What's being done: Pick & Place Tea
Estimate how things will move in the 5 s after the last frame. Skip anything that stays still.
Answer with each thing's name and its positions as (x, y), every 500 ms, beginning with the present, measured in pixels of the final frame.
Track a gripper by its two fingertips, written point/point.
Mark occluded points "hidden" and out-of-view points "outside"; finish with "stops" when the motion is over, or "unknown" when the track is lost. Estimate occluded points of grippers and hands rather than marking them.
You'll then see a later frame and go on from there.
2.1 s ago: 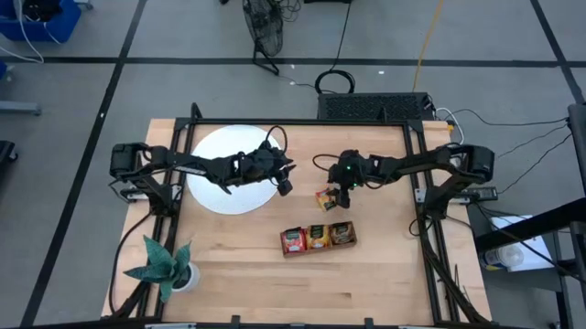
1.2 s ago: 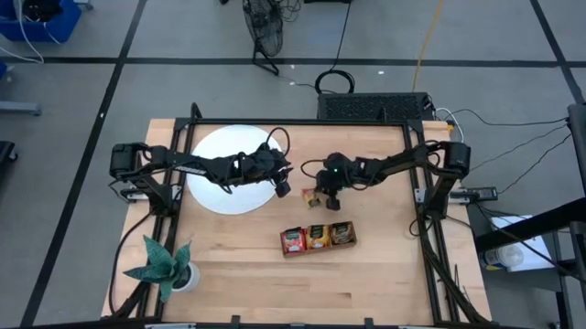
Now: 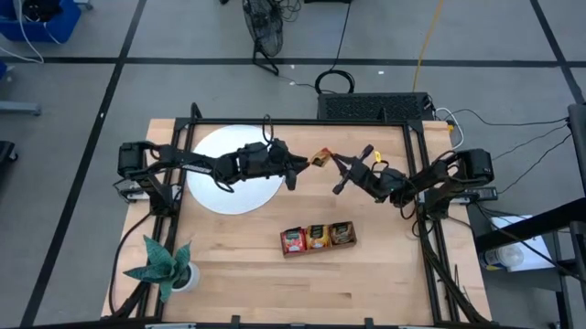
yellow and red tea bag: (321, 157) (321, 157) (321, 155) (319, 156) (321, 159) (322, 163) (320, 165) (314, 168) (295, 183) hidden hidden
robot's left gripper: (309, 159)/(311, 162) (310, 156)/(314, 166) (313, 158)/(316, 168) (313, 159)/(316, 169) (312, 160)/(315, 170) (312, 161)/(315, 171) (312, 159)/(315, 168) (311, 166)/(311, 167) (286, 181)/(286, 181) (275, 195)/(275, 195) (279, 197)/(279, 197)
robot's right gripper: (330, 153)/(330, 153) (330, 152)/(330, 152) (331, 151)/(331, 151) (328, 154)/(328, 154) (331, 157)/(331, 157) (333, 160)/(333, 160) (330, 162)/(330, 162) (327, 167)/(327, 167) (317, 177)/(317, 177) (299, 193)/(299, 186) (292, 201)/(291, 192)

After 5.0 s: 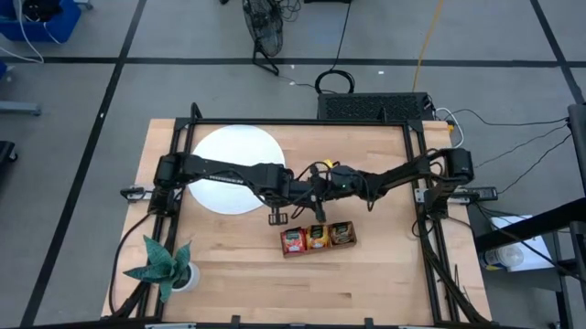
yellow and red tea bag: hidden hidden hidden (307, 212) (321, 240) (314, 243) (316, 243) stops
robot's left gripper: (279, 197)/(279, 197) (282, 201)/(282, 201) (284, 201)/(284, 201) (303, 189)/(303, 189) (307, 176)/(307, 177) (310, 181)/(310, 183) (309, 180)/(310, 182) (309, 180)/(309, 182) (297, 190)/(296, 192) (245, 194)/(245, 196) (235, 197)/(235, 199)
robot's right gripper: (292, 201)/(291, 192) (286, 205)/(285, 196) (286, 200)/(286, 200) (315, 213)/(315, 213) (322, 239)/(322, 239) (316, 242)/(316, 242) (317, 241)/(317, 239) (315, 243)/(316, 234) (337, 225)/(338, 215) (365, 198)/(366, 192) (372, 198)/(373, 194)

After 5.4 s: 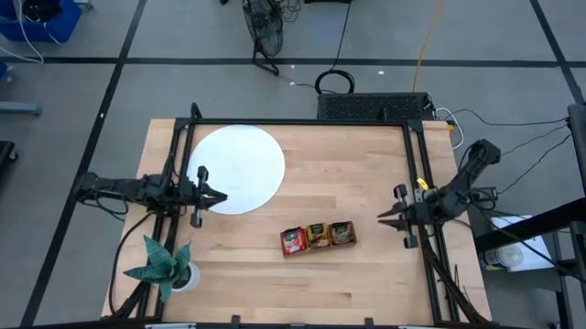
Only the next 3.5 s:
robot's right gripper: (375, 222)/(375, 220) (383, 240)/(382, 239) (377, 227)/(376, 226) stops

